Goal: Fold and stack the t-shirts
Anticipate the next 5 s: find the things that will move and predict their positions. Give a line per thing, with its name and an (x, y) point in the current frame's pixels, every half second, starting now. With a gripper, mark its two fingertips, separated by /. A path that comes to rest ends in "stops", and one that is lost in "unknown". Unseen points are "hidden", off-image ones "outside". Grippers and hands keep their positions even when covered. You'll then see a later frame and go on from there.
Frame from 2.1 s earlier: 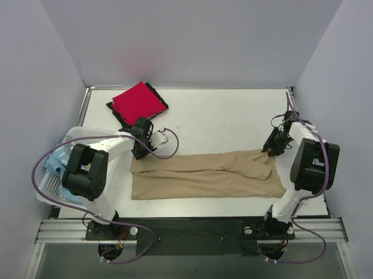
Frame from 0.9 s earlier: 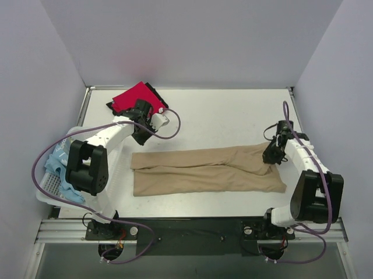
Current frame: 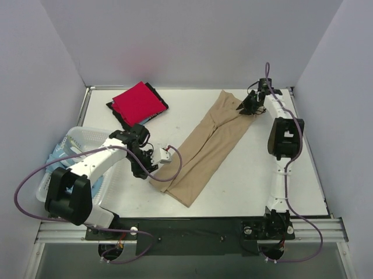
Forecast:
tan t-shirt: (206, 148) (206, 148) (210, 143) (211, 144) (210, 145) (207, 147) (206, 149) (206, 149) (207, 147) (212, 136) (212, 131)
robot's left gripper: (146, 173)/(146, 178) (149, 175)/(148, 181) (156, 179)/(154, 189) (167, 174)/(165, 181) (168, 186)/(168, 186) (162, 192)/(161, 196) (161, 192)/(157, 202) (164, 194)/(160, 203) (163, 192)/(163, 192) (176, 155)/(176, 155) (191, 128)/(191, 128)
robot's right gripper: (238, 109)/(240, 112) (261, 108)/(265, 114) (248, 99)/(250, 103) (248, 111)/(259, 115) (206, 210)/(205, 195) (209, 216)/(204, 203) (206, 215)/(199, 201) (203, 218)/(197, 208) (201, 208)/(200, 206) (213, 163)/(214, 161) (223, 139)/(224, 139)

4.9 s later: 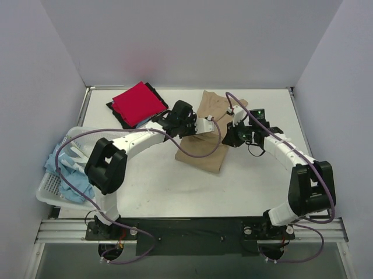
tan t-shirt: (212, 132) (212, 130) (213, 129) (214, 128) (214, 128) (214, 128) (212, 135) (208, 152) (204, 166) (205, 164) (207, 162)
robot's left gripper: (191, 129)/(191, 129) (191, 128)/(191, 128) (192, 116)/(195, 126) (184, 131)/(184, 139) (186, 150)/(184, 157) (184, 157)/(184, 158) (183, 157)/(183, 157) (174, 162)/(174, 162) (174, 157)/(174, 157) (190, 136)/(190, 136) (193, 136)/(193, 136)
robot's right gripper: (222, 142)/(223, 141) (226, 133)/(227, 133) (229, 132)/(233, 131) (230, 136)/(236, 131) (221, 176)/(222, 166) (221, 171)/(222, 167) (223, 169)/(223, 167) (223, 181)/(223, 179) (225, 185)/(225, 183) (236, 159)/(237, 158) (237, 154)/(238, 153)

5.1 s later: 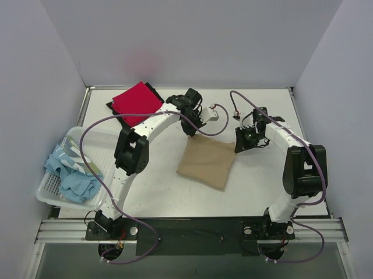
tan t-shirt: (207, 161) (206, 156) (206, 155) (206, 153) (205, 149) (203, 145) (196, 140) (197, 140) (201, 142) (183, 130) (166, 118)
robot's left gripper: (193, 135)/(193, 135) (188, 123)/(190, 127) (194, 134)/(195, 135) (189, 129)/(190, 130) (176, 119)/(184, 124) (171, 127)/(179, 132) (163, 124)/(173, 130) (166, 133)/(177, 137) (180, 142)/(180, 142) (168, 122)/(168, 122) (151, 104)/(151, 104)
robot's right gripper: (236, 152)/(237, 151) (239, 134)/(243, 133) (225, 142)/(226, 143) (226, 136)/(228, 137) (225, 145)/(235, 149) (215, 137)/(218, 138) (212, 128)/(224, 131) (222, 141)/(236, 144) (226, 138)/(241, 141) (230, 139)/(245, 143) (231, 140)/(246, 143)

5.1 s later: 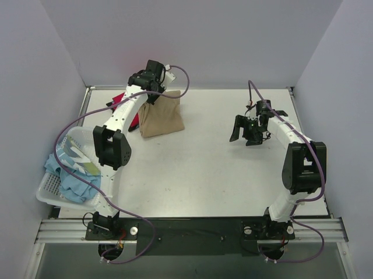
tan t-shirt: (161, 115) (152, 106) (141, 98) (137, 100) (132, 102) stops
robot's left gripper: (149, 100)/(149, 100) (140, 88)/(140, 88) (122, 84)/(122, 84) (113, 99)/(113, 99) (105, 100)/(109, 101) (92, 98)/(103, 101) (120, 91)/(120, 91) (108, 109)/(108, 109) (122, 84)/(122, 84) (155, 108)/(155, 108) (154, 102)/(161, 109)
robot's right gripper: (231, 141)/(246, 144) (231, 143)/(246, 146) (232, 144)/(247, 147) (233, 146)/(248, 149) (233, 145)/(249, 148) (232, 144)/(250, 148) (233, 143)/(251, 146) (233, 141)/(252, 144) (234, 142)/(252, 144) (236, 146)/(255, 147) (238, 143)/(258, 144)

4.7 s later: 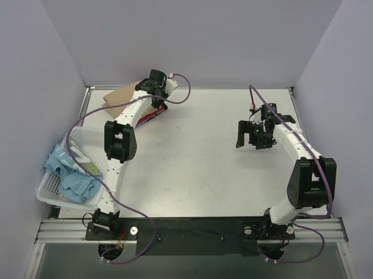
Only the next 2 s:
robot's left gripper: (157, 105)/(157, 105) (146, 115)/(155, 123) (130, 160)/(146, 166) (126, 155)/(142, 158) (125, 155)/(142, 158)
robot's right gripper: (237, 147)/(256, 148) (239, 142)/(259, 142) (242, 151)/(262, 150) (246, 160)/(267, 161) (246, 160)/(267, 161)

